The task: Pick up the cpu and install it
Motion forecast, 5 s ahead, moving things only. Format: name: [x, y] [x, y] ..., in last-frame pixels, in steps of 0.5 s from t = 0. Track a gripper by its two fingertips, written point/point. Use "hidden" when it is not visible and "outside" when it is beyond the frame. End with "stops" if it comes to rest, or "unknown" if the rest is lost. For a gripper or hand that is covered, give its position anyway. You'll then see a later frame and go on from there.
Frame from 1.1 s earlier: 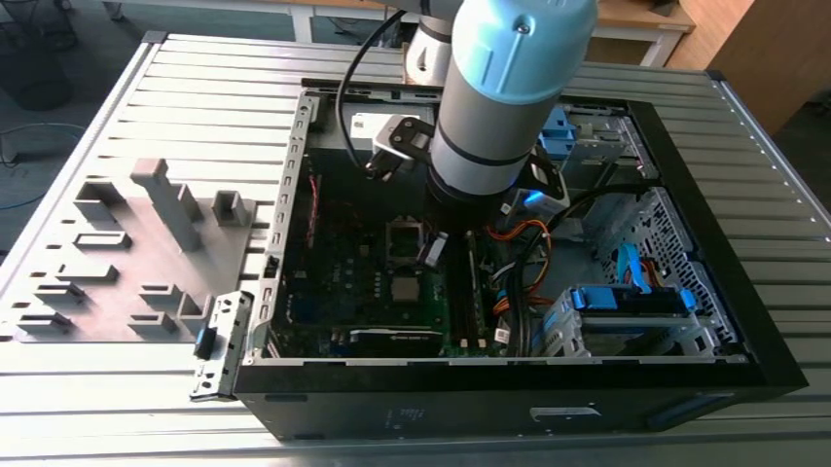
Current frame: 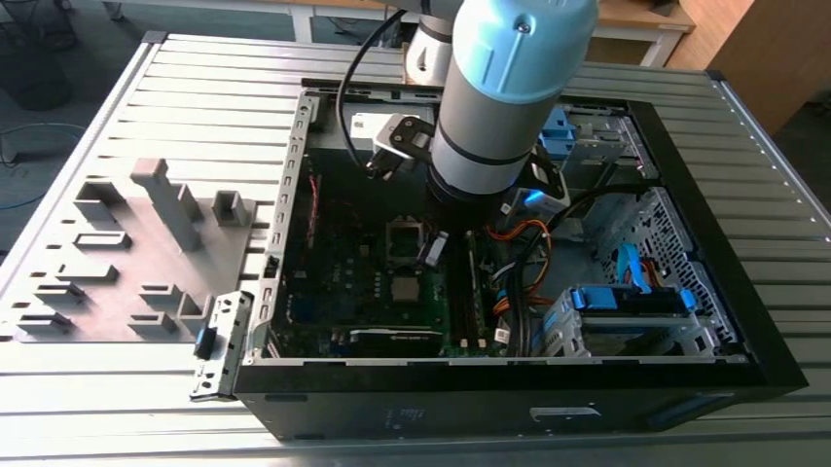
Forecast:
small square CPU chip: [426, 254] [425, 253] [424, 251] [422, 250] [421, 249] [419, 247] [418, 246] [415, 246] stops
gripper: [445, 256]/[444, 256] [444, 253]/[444, 254] [444, 248]/[444, 249] [444, 244]/[444, 245] [444, 242]/[444, 243] [444, 239]/[443, 239] stops

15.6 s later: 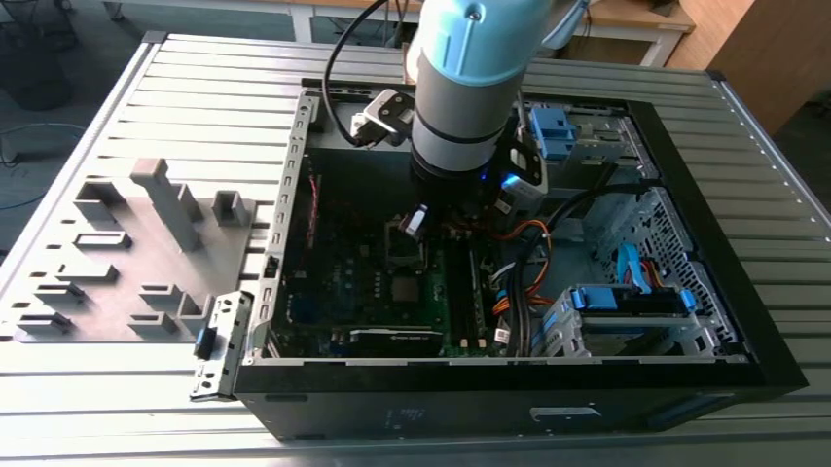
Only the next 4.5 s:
gripper: [435, 232]/[434, 232] [434, 232]/[434, 232] [434, 233]/[433, 233] [434, 234]/[434, 234] [435, 234]/[434, 234] [435, 235]/[435, 235] [436, 239]/[436, 240] [437, 245]/[437, 245] [437, 252]/[437, 252] [438, 256]/[438, 257]

